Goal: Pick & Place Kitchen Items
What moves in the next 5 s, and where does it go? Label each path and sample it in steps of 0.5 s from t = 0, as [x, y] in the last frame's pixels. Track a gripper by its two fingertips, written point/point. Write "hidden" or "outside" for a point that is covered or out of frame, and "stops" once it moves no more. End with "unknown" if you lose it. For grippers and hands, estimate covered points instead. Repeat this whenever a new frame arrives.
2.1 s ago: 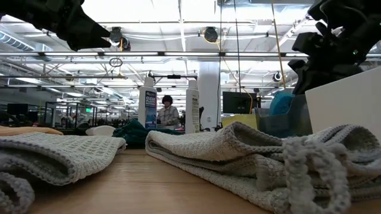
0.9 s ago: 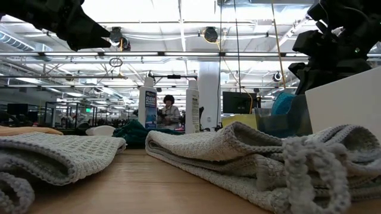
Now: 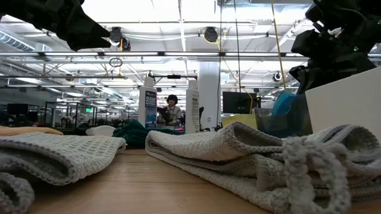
blue scrub sponge: [287, 111] [286, 111] [284, 111] [283, 110] [283, 116] [285, 130] stops
robot's right gripper: [296, 104]/[296, 104] [293, 105]/[293, 105] [292, 104]/[292, 104] [292, 101]/[287, 101] [292, 100]/[287, 102] [297, 97]/[290, 103] [297, 97]/[289, 102] [298, 98]/[289, 101] [298, 98]/[289, 101] [296, 96]/[286, 99] [294, 95]/[285, 98]

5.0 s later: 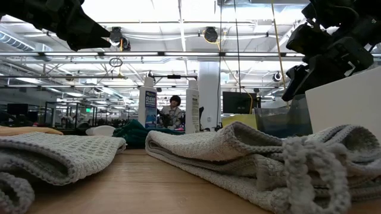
blue rectangular sponge: hidden hidden hidden hidden hidden hidden hidden hidden [195, 104] [209, 84] [214, 88]
robot's left gripper: [112, 43]/[111, 33] [112, 43]/[111, 33] [115, 32]/[114, 20] [136, 47]/[139, 31] [172, 95]/[182, 88] [169, 138]/[180, 135] [171, 142]/[175, 141] [174, 130]/[174, 130] [180, 84]/[180, 84] [198, 62]/[198, 62] [205, 71]/[205, 71]
robot's right gripper: [294, 95]/[285, 98] [286, 87]/[278, 91] [273, 68]/[264, 72] [269, 63]/[261, 67] [270, 64]/[262, 69] [272, 66]/[263, 70] [272, 66]/[263, 71] [272, 66]/[263, 70] [265, 53]/[258, 61] [243, 41]/[241, 55] [227, 58]/[224, 71]

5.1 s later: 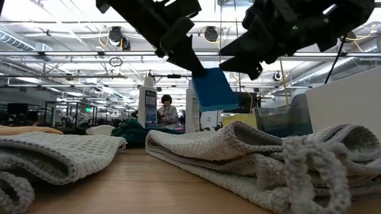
blue rectangular sponge: [214, 90] [213, 91] [213, 91] [227, 83] [245, 73] [282, 77] [296, 102] [287, 110] [283, 115] [283, 118] [283, 121]
robot's left gripper: [205, 72]/[205, 72] [204, 73]/[204, 73] [205, 72]/[205, 72] [207, 69]/[208, 69] [207, 65]/[215, 61] stops
robot's right gripper: [223, 57]/[221, 69] [212, 56]/[211, 64] [213, 77]/[211, 85] [215, 80]/[215, 80] [238, 60]/[238, 60] [286, 60]/[286, 60] [295, 84]/[295, 84] [284, 94]/[284, 94] [281, 105]/[279, 105] [275, 103]/[271, 99] [269, 92]/[265, 94]

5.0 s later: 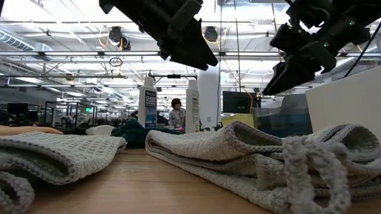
blue wavy sponge: hidden hidden hidden hidden hidden hidden hidden hidden [199, 93] [208, 87] [211, 86]
robot's left gripper: [208, 66]/[216, 62] [207, 75]/[216, 72] [212, 121]/[222, 125] [209, 137]/[219, 139] [184, 128]/[189, 127] [195, 122]/[199, 125] [192, 145]/[197, 150] [194, 140]/[194, 140] [202, 86]/[202, 86] [210, 84]/[210, 84] [210, 84]/[210, 84]
robot's right gripper: [269, 92]/[265, 94] [269, 92]/[266, 93] [268, 92]/[266, 93] [268, 92]/[266, 93] [269, 93]/[266, 93] [268, 92]/[266, 93] [268, 92]/[266, 93] [268, 92]/[266, 93] [255, 75]/[251, 75] [234, 86]/[227, 74] [226, 86]/[224, 82]

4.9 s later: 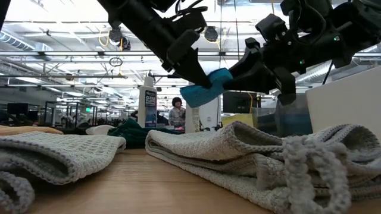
blue wavy sponge: [208, 87] [224, 79] [242, 73] [270, 77] [281, 91] [281, 100] [279, 101] [278, 111] stops
robot's left gripper: [210, 84]/[210, 84] [211, 80]/[215, 79] [210, 80]/[217, 78] [209, 80]/[217, 79] [209, 80]/[217, 79] [209, 81]/[216, 79] stops
robot's right gripper: [227, 87]/[224, 81] [230, 79]/[229, 78] [257, 61]/[257, 61] [282, 62]/[282, 62] [292, 80]/[292, 80] [294, 89]/[293, 89] [295, 87]/[291, 88] [290, 77]/[284, 80] [306, 98]/[305, 97] [307, 106]/[306, 106] [297, 93]/[297, 93]

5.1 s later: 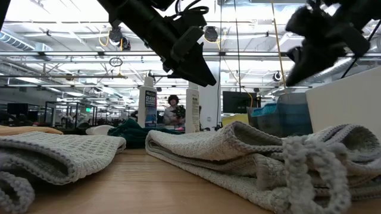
robot's left gripper: [208, 83]/[215, 81] [208, 83]/[215, 81] [208, 83]/[215, 81] [208, 83]/[215, 81] [208, 83]/[215, 81] [208, 83]/[215, 81] [195, 88]/[201, 88] [147, 128]/[138, 131] [146, 136]/[152, 135] [167, 118]/[173, 109] [181, 111]/[170, 113]
robot's right gripper: [287, 83]/[287, 83] [289, 116]/[289, 116] [293, 122]/[293, 122] [274, 100]/[274, 100] [283, 121]/[283, 121] [275, 106]/[274, 106] [272, 86]/[269, 88] stops

